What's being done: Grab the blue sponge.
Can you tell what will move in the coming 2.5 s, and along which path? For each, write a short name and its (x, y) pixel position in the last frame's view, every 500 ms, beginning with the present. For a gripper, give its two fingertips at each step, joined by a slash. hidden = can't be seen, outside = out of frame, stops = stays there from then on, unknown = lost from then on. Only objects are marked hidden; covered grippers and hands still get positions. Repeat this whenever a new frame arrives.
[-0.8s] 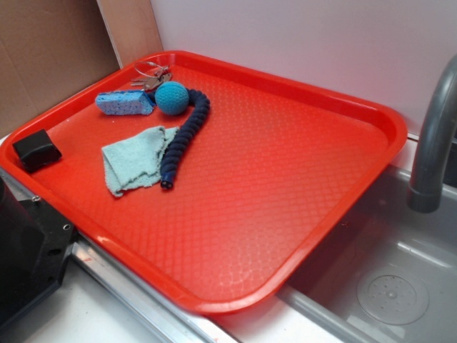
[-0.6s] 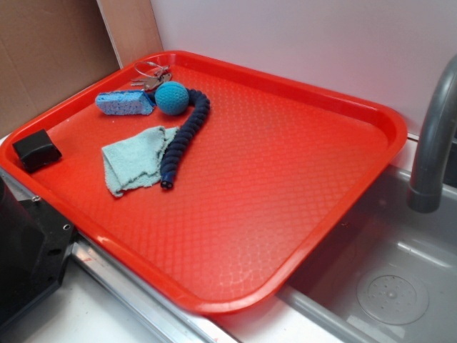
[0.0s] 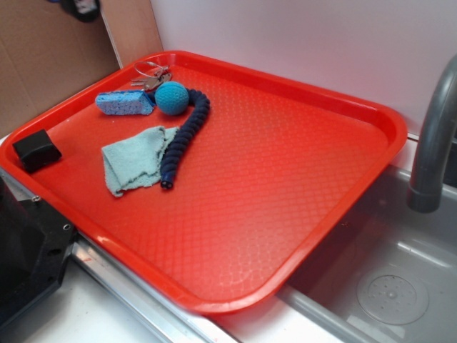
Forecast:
teal dimpled ball: (171, 98) (171, 98) (166, 99) (162, 100) stops
robot's right gripper: (68, 1)/(95, 16) (152, 54)/(154, 75) (164, 64)/(162, 86) (138, 54)/(133, 77) (133, 76)/(129, 101) (145, 99)/(141, 125)

